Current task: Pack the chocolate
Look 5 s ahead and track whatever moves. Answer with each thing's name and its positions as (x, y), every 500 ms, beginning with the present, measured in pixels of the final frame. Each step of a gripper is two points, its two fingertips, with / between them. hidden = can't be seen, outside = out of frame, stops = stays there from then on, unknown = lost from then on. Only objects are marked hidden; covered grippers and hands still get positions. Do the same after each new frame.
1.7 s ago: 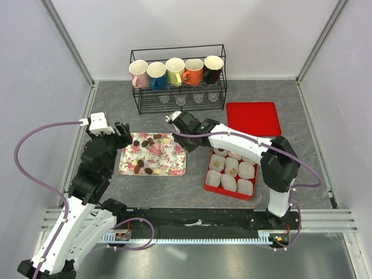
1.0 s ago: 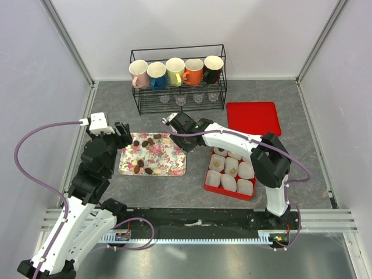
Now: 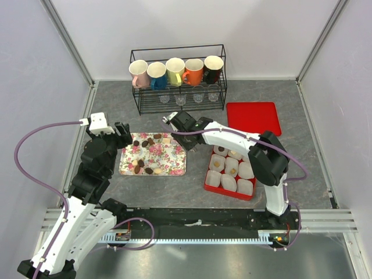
dark square chocolate: hidden hidden (191, 142) (223, 155) hidden hidden hidden (245, 171) stops
pink-tipped tongs: (184, 145) (188, 146) (201, 150) (233, 166) (247, 175) (249, 175) (249, 176) (250, 172) (248, 161) (216, 156) (194, 153)
robot's right gripper: (186, 148)/(190, 144) (188, 148)/(192, 144) (203, 154)/(208, 151) (232, 170)/(237, 168) (247, 179)/(253, 178) (248, 181)/(255, 179) (248, 180)/(255, 179) (250, 178)/(255, 177) (246, 162)/(250, 162) (218, 158)/(221, 157) (192, 158)/(194, 156)

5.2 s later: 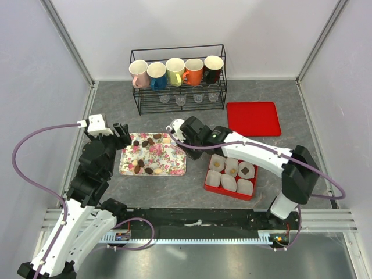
white rectangular chocolate: (166, 141) (166, 141) (166, 141) (166, 140) (166, 139) (166, 139) (171, 139) (186, 147) (206, 160) (210, 168) (212, 174)
pink-tipped tongs: (187, 152) (183, 141) (180, 139) (180, 140) (180, 141) (180, 141) (185, 143) (200, 153) (220, 167) (225, 175) (226, 180)
robot's right gripper: (188, 155)/(190, 152) (185, 143)/(187, 139) (182, 143)/(184, 137) (181, 145)/(184, 138) (183, 145)/(185, 140) (184, 144)/(185, 141) (187, 146)/(189, 142) (206, 154)/(209, 151) (225, 172)/(228, 170) (230, 184)/(233, 182) (228, 188)/(231, 186)

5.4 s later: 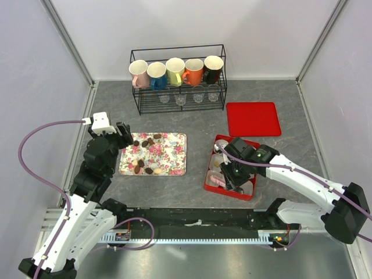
pink-tipped tongs: (227, 185) (226, 180) (226, 175) (215, 168) (192, 158) (172, 148) (165, 148) (163, 148) (162, 149) (163, 152) (167, 154)
robot's right gripper: (227, 189)/(230, 187) (226, 189)/(232, 186) (227, 180)/(232, 177) (219, 171)/(222, 169) (194, 162)/(196, 159) (173, 151)/(175, 149) (168, 153)/(171, 149) (164, 153)/(169, 149) (162, 153)/(166, 149) (169, 157)/(172, 154) (183, 166)/(186, 162)

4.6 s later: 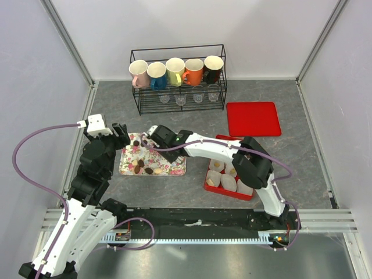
brown rectangular chocolate: hidden hidden (156, 143) (182, 153) (209, 163) hidden hidden hidden (227, 181) stops
pink-tipped tongs: (163, 153) (167, 155) (171, 156) (197, 166) (223, 176) (236, 187) (238, 189) stops
robot's right gripper: (170, 158)/(173, 154) (183, 166)/(186, 163) (186, 167)/(188, 163) (194, 166)/(198, 162) (223, 180)/(228, 177) (237, 191)/(242, 189) (240, 195)/(244, 193) (238, 195)/(242, 193) stops

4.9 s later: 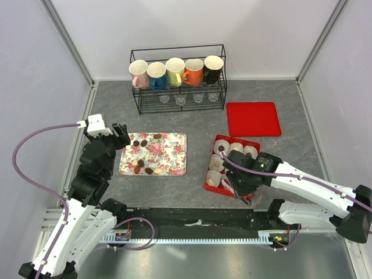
pink-tipped tongs: (237, 191) (237, 191) (237, 191) (238, 191) (237, 191) (234, 183) (221, 171) (195, 165) (171, 166) (170, 168) (171, 169)
robot's right gripper: (237, 197)/(241, 195) (238, 197)/(242, 195) (238, 197)/(242, 195) (238, 196)/(243, 194) (237, 196)/(244, 193) (236, 190)/(241, 188) (226, 174)/(230, 172) (198, 169)/(201, 166) (176, 169)/(178, 166) (174, 172)/(175, 167) (176, 174)/(178, 168)

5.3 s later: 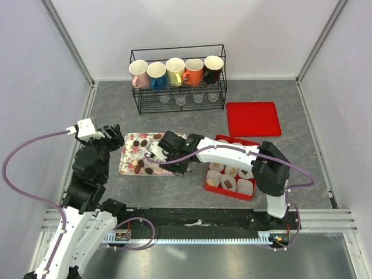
white oval chocolate: (158, 170) (157, 168) (157, 168) (157, 168) (157, 166) (156, 165) (175, 165) (195, 166) (217, 172) (231, 176) (233, 175)
pink-tipped tongs: (171, 170) (172, 168) (172, 168) (173, 168) (173, 167) (173, 166) (191, 171) (210, 176) (230, 184) (242, 189) (244, 188)
robot's right gripper: (176, 174)/(178, 169) (177, 171)/(179, 166) (179, 171)/(181, 165) (178, 171)/(180, 165) (178, 170)/(180, 164) (181, 167)/(182, 162) (183, 166)/(185, 162) (205, 175)/(208, 170) (235, 190)/(240, 187) (242, 194)/(248, 192) (244, 191)/(249, 190)

